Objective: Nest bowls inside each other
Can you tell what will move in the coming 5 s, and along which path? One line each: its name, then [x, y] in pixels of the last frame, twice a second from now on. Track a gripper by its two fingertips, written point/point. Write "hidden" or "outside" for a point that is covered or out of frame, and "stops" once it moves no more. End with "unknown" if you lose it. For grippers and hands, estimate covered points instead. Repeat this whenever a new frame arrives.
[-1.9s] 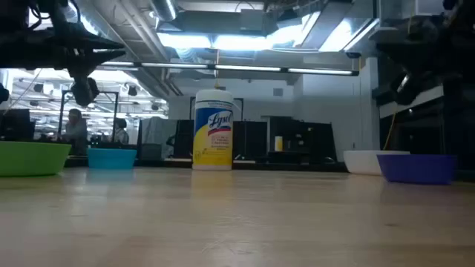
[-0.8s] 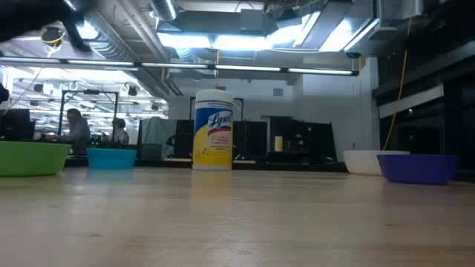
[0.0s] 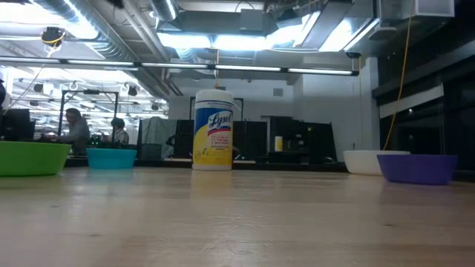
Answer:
teal bowl: [111, 159] [111, 159] [111, 159] [111, 159] [115, 154] [127, 136] hidden hidden hidden [244, 0] hidden
left gripper: [122, 7]/[117, 6] [122, 63]/[117, 60] [121, 118]/[117, 115] [122, 152]/[119, 150] [128, 150]/[125, 149] [139, 132]/[136, 130] outside outside outside outside outside

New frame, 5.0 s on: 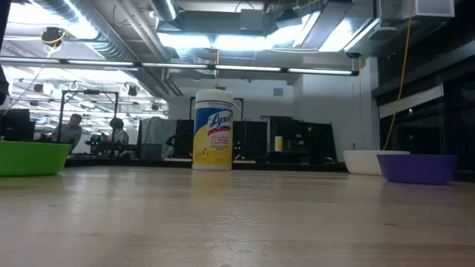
teal bowl: hidden hidden hidden hidden hidden hidden hidden hidden hidden [345, 11] [364, 99]
right gripper: outside outside outside outside outside outside outside outside outside [365, 23]/[369, 24] [385, 103]/[388, 105]

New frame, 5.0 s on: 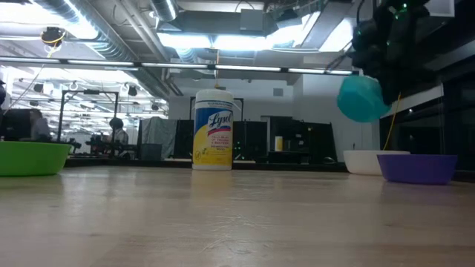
teal bowl: [364, 99] [376, 112] [372, 118] [368, 129] [369, 142] hidden hidden hidden hidden hidden hidden
purple bowl: [417, 169] [417, 169] [417, 169] [417, 169] [417, 169] [417, 169] [417, 169] [418, 169] [400, 147] [370, 120] [370, 137]
right gripper: [385, 103]/[388, 105] [398, 114]/[401, 115] [393, 121]/[396, 121] [386, 126]/[394, 126] [381, 124]/[399, 125] [392, 116]/[410, 118] [412, 129]/[420, 131] [408, 160]/[415, 160] [387, 149]/[390, 147] [354, 117]/[358, 116] [354, 129]/[359, 128]

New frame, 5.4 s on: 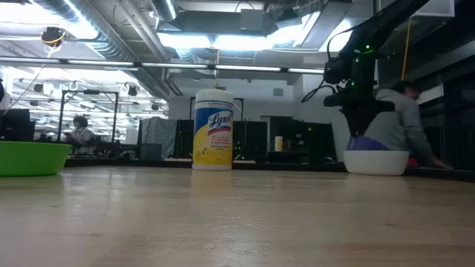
right gripper: [354, 139]/[360, 139] [351, 123]/[359, 124] [348, 121]/[358, 123] [348, 130]/[357, 132] [358, 145]/[364, 145] [361, 148]/[376, 148] [362, 151]/[376, 151] [358, 148]/[367, 149] [369, 116]/[387, 114] outside outside

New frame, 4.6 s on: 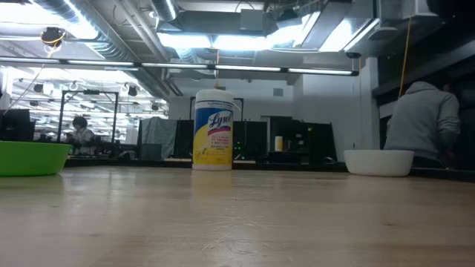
red bowl: hidden hidden hidden hidden hidden hidden hidden [335, 127] [355, 115] [358, 118] [357, 125]
right gripper: outside outside outside outside outside outside outside [354, 125]/[358, 125] [371, 114]/[376, 114] [375, 116]/[380, 116] [376, 122]/[380, 122]

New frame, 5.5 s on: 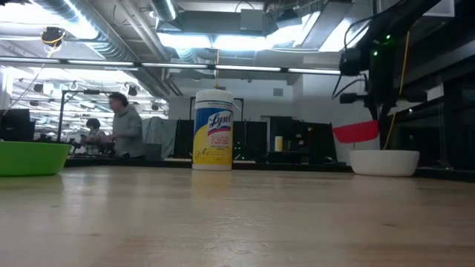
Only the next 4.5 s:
red bowl: [356, 132] [371, 125] [385, 132] [388, 144] [388, 157] stops
left gripper: outside outside outside outside outside outside [59, 1]/[75, 21] [18, 58]/[26, 73] [28, 140]/[36, 139] [37, 159]/[38, 157]
right gripper: [377, 128]/[381, 128] [391, 122]/[395, 122] [405, 132]/[408, 132] [384, 125]/[394, 129] [354, 113]/[372, 121] [299, 45]/[312, 44] outside outside outside outside

